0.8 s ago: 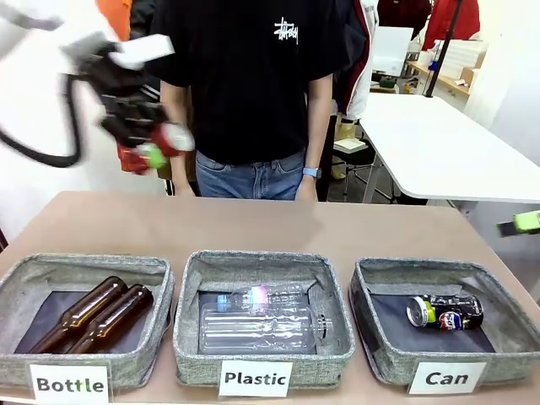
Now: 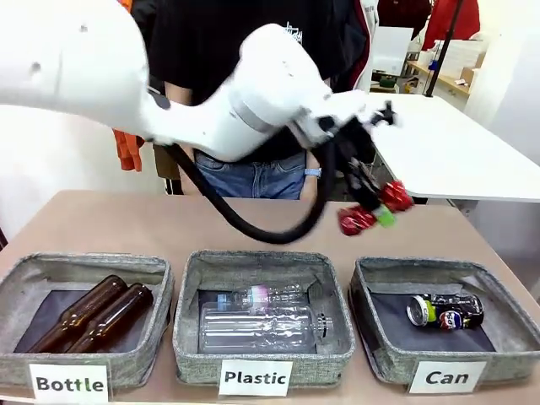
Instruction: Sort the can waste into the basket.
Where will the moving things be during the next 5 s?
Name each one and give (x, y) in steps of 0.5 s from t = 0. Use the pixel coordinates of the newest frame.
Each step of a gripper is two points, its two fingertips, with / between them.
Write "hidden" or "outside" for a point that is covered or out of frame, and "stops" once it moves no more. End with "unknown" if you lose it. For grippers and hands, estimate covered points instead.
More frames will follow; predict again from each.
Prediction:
crushed red can: (375, 208) (392, 228) (408, 247) (416, 276) (412, 313) (417, 324) stops
left gripper: (391, 224)/(378, 211) (408, 244)/(395, 230) (425, 265)/(412, 250) (436, 278)/(420, 261) (435, 275)/(415, 258) (405, 244)/(387, 231) (293, 167)/(275, 169) (167, 136)/(156, 157) (91, 133)/(97, 168) (70, 135)/(85, 172) (75, 132)/(89, 170)
right gripper: outside outside outside outside outside outside outside (454, 188)/(442, 206) (412, 176)/(412, 208) (414, 175)/(417, 211) (413, 175)/(416, 211)

